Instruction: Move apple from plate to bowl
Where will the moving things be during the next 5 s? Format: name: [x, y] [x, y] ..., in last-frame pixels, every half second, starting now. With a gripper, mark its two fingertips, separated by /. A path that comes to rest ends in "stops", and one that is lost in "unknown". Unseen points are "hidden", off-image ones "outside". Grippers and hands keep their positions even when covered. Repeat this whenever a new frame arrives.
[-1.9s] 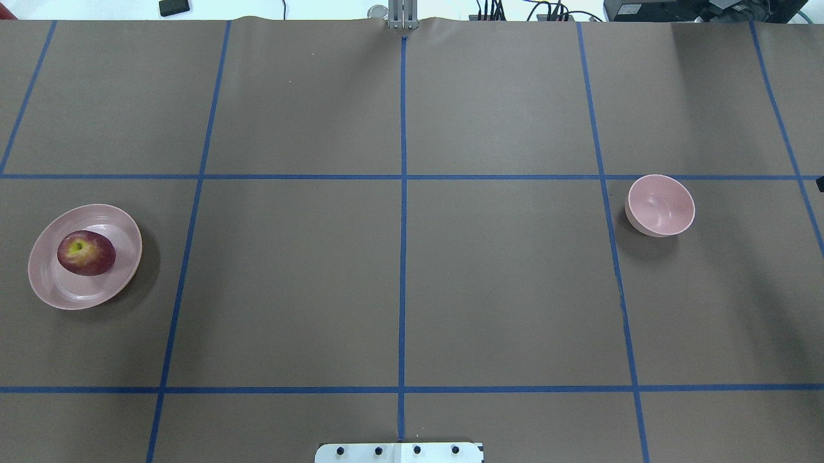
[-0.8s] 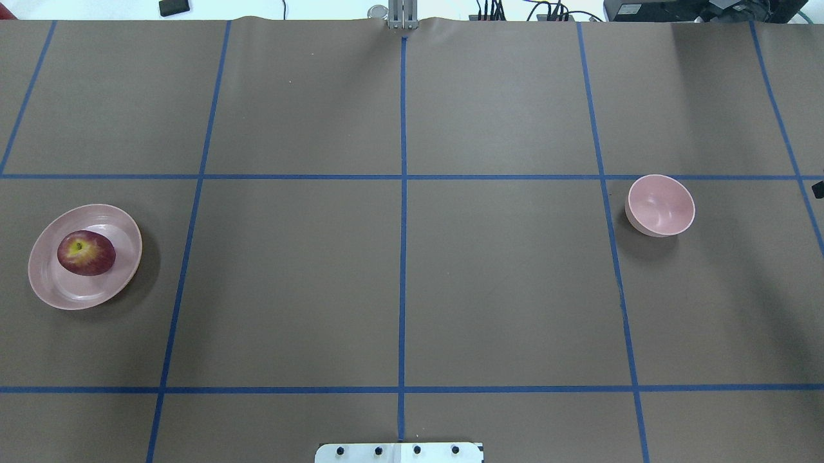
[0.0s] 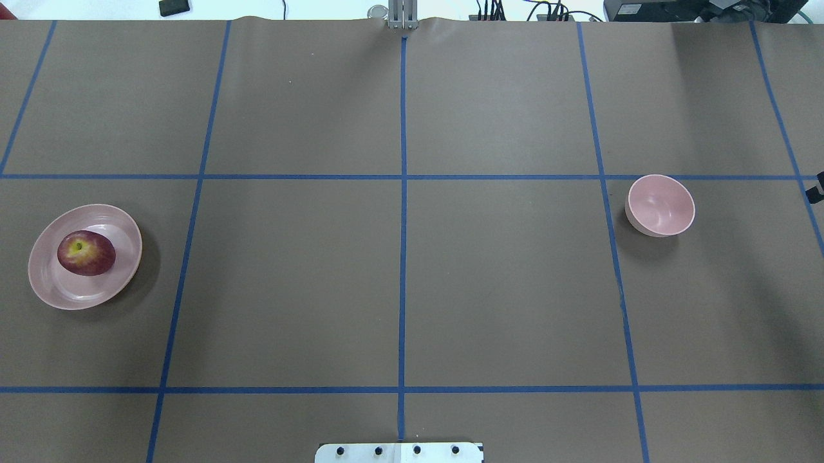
small pink bowl: [661, 206] [661, 206] [661, 206] [661, 206] [661, 206] [661, 206] [661, 206] [661, 206] [661, 206] [655, 208] [585, 187]
robot's right gripper: [809, 198]/outside [799, 200]/outside [790, 209]/outside [782, 202]/[823, 201] [758, 192]/[800, 194] [741, 197]/[784, 196] [709, 202]/[750, 200] [678, 204]/[716, 204] [670, 209]/[705, 209] [678, 211]/[685, 211] [664, 198]/[666, 198]

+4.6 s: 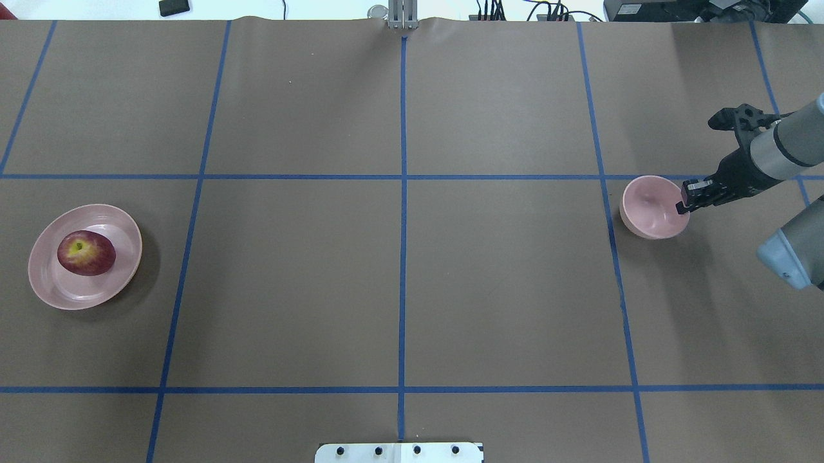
small pink bowl: [654, 208] [573, 184] [492, 159] [439, 150] [413, 156] [402, 158] stops
robot's left gripper: outside outside outside outside outside outside outside [13, 222]/[65, 222] [38, 239]/[90, 242] stops
robot's right gripper: [678, 211]/[683, 211] [659, 194]/[660, 194] [545, 170]/[547, 171] [446, 153]/[448, 154] [432, 165]/[434, 166] [423, 164]/[442, 169] [492, 137]/[536, 153] [618, 174]/[662, 182] [697, 189]/[740, 188] [746, 198]/[791, 192] [771, 203]/[817, 196]

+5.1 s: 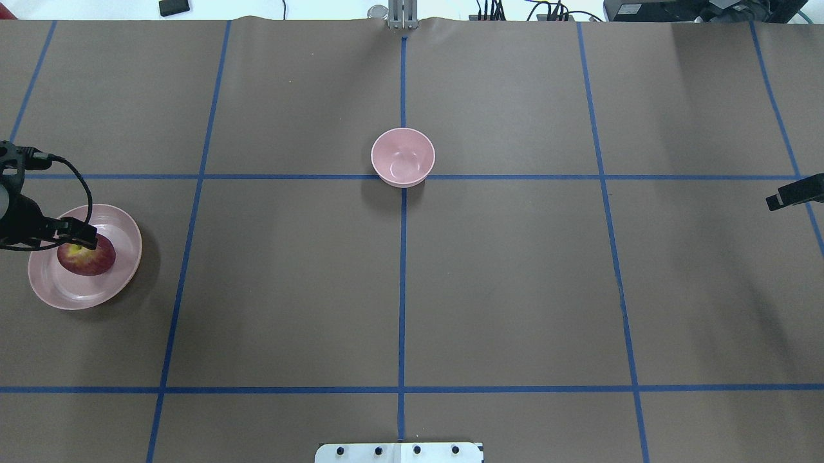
red apple: [86, 253] [86, 254] [90, 255] [94, 257] [119, 240] [159, 214] [304, 178] [403, 137] [409, 135] [406, 143] [403, 150]
robot's left gripper: [44, 242]/[95, 245] [56, 244]/[105, 246] [72, 250]/[119, 251] [75, 258]/[119, 258] [73, 254]/[114, 252] [143, 216]/[187, 209] [292, 178]/[340, 172] [384, 138]/[427, 132] [391, 135]/[432, 132] [385, 144]/[425, 141] [384, 152]/[423, 147]

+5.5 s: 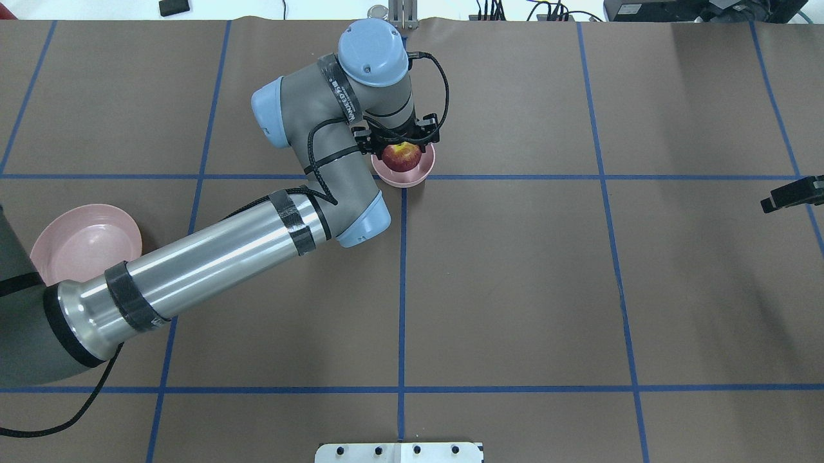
robot's left gripper: [383, 156]/[422, 150] [381, 155]/[426, 148] [358, 157]/[405, 150] [202, 167]/[251, 177] outside/[32, 170] outside outside outside outside outside outside
robot's right gripper: [767, 207]/[812, 200] [767, 207]/[812, 200] [767, 207]/[813, 200] [767, 207]/[813, 200] [768, 208]/[814, 200] [778, 210]/outside [790, 213]/outside [804, 215]/outside [811, 221]/outside stops

